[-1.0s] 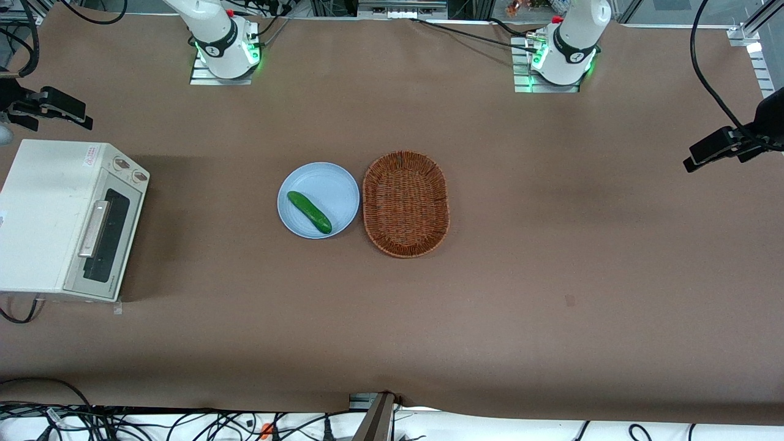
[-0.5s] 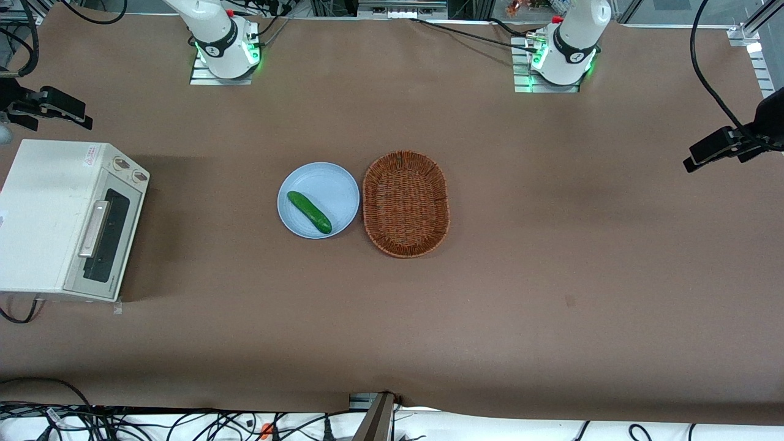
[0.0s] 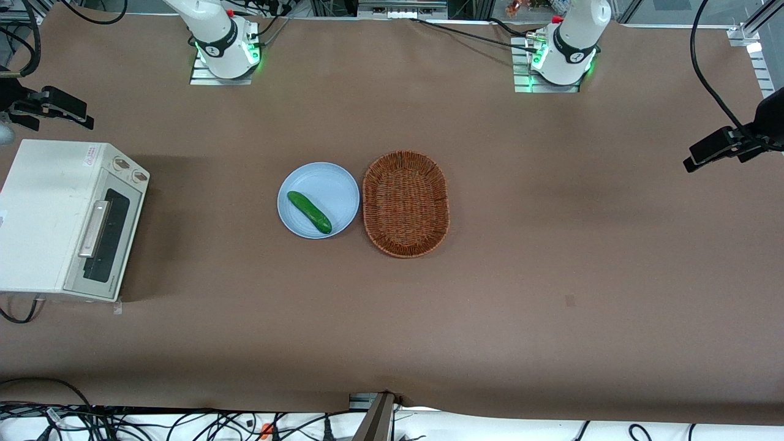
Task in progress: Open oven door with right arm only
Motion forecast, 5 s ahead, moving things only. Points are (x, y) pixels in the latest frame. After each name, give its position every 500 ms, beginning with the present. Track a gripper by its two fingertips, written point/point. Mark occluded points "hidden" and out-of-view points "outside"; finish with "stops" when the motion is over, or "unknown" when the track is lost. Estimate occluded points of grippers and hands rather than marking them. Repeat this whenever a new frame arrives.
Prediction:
gripper: (40, 126)/(90, 125) (41, 126)/(90, 125) (42, 126)/(91, 125) (45, 127)/(94, 124) (45, 127)/(94, 124) (65, 134)/(103, 132) (125, 158)/(125, 158) (125, 206)/(125, 206) (97, 217)/(98, 217) (96, 220)/(96, 220) (89, 219)/(90, 218)

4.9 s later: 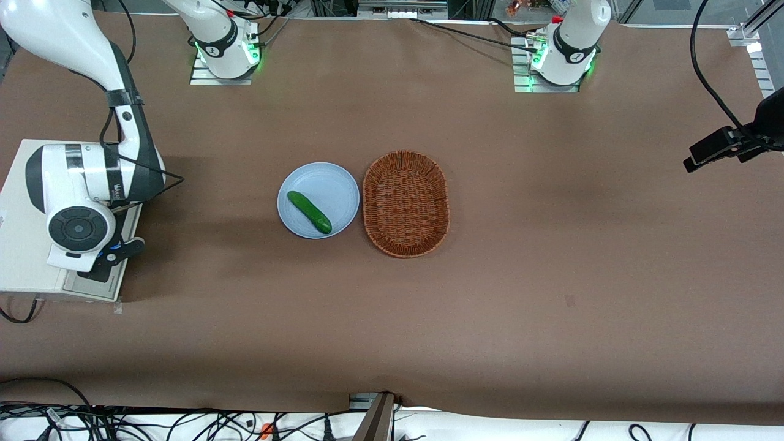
toaster oven door: (104, 236) (104, 236) (106, 236) (115, 237) (132, 238) (145, 242) (150, 244) (155, 247) stops
gripper: (92, 219)/(93, 219) (90, 219)/(90, 219) (94, 220)/(94, 220) (124, 225)/(124, 224) (163, 234)/(163, 233) (188, 242)/(188, 242) (196, 242)/(196, 242) (212, 228)/(212, 228) (188, 233)/(193, 232) (126, 232)/(159, 226) (74, 194)/(118, 184)

